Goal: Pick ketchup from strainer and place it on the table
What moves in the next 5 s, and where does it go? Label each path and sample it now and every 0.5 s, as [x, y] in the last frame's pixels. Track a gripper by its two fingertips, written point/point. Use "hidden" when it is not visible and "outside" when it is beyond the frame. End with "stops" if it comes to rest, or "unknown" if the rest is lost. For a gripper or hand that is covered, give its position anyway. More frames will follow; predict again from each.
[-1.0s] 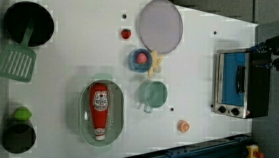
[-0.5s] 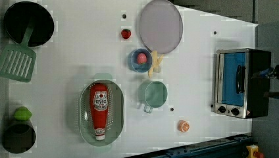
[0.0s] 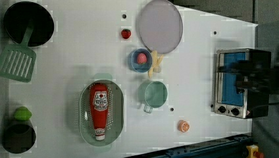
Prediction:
red ketchup bottle: [99, 110] [99, 110] [99, 110] [100, 110] [99, 111] [98, 110] [111, 116] [128, 105] [166, 84] [194, 75] [213, 74]
black robot gripper: [217, 69]/[235, 83] [133, 105]/[139, 109] [112, 102]/[117, 104] [98, 97]/[106, 98] [90, 98]/[102, 99] [89, 98]/[100, 99] [103, 100]/[111, 102] [119, 87]/[128, 89] [160, 64]/[167, 70] [192, 57]/[199, 65] [215, 59]/[221, 68]

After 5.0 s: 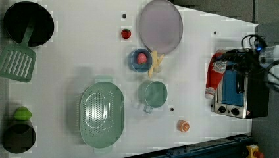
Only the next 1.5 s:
red ketchup bottle: [215, 73] [187, 85] [173, 87] [170, 85]
black robot gripper: [218, 58]/[224, 67] [189, 70]/[195, 79] [182, 72]/[192, 81] [219, 55]/[231, 69]

